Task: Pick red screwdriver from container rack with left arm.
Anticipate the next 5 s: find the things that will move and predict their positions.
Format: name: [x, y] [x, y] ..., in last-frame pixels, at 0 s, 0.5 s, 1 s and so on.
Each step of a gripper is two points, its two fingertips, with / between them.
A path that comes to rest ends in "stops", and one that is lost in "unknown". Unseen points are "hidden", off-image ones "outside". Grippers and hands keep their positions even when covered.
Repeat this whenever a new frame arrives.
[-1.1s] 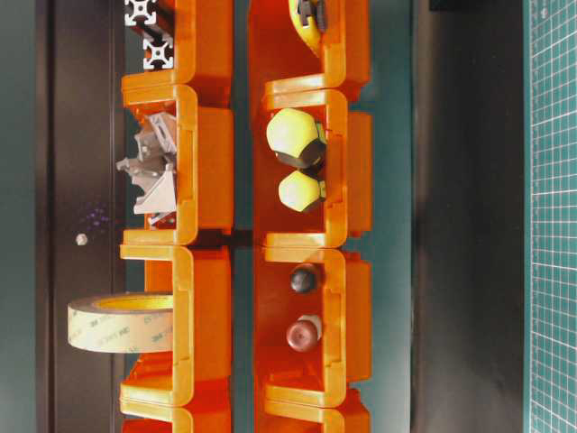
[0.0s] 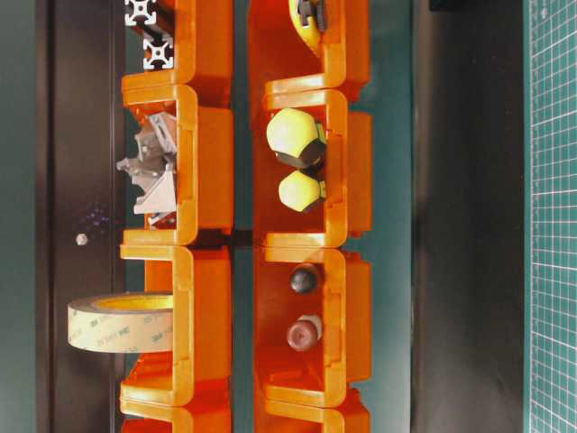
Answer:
red and white screwdriver: [305, 333] [305, 333] [305, 333] [305, 333] [305, 333] [305, 333] [305, 333] [305, 333] [305, 333] [306, 331] [292, 336]
black robot gripper: outside outside [195, 415]/[202, 421] [233, 381]/[240, 390] [265, 352]/[277, 361] [262, 342]/[316, 354] [271, 331]/[353, 345] [280, 327]/[357, 339] [285, 324]/[358, 334] [294, 324]/[331, 330] [275, 329]/[315, 336]

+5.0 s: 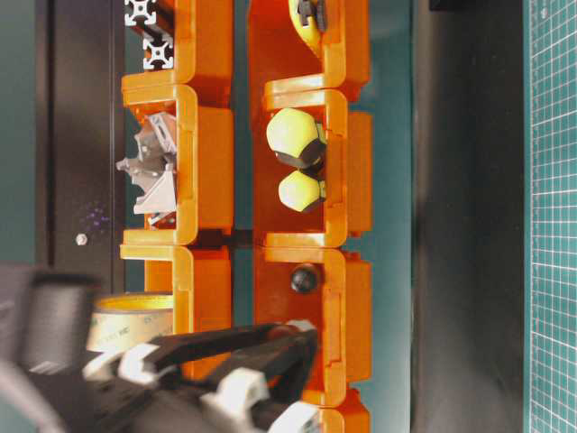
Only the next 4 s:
red and white screwdriver: [292, 336] [212, 380] [99, 401] [142, 201] [363, 165] [414, 179] [435, 188] hidden hidden
black robot gripper: [275, 329]/[316, 336] [163, 386]/[191, 402] outside [11, 237]/[40, 266] [281, 178]/[320, 189] [336, 192]/[380, 204] [359, 199]/[403, 213] [347, 208]/[450, 221] [234, 290]/[278, 306]

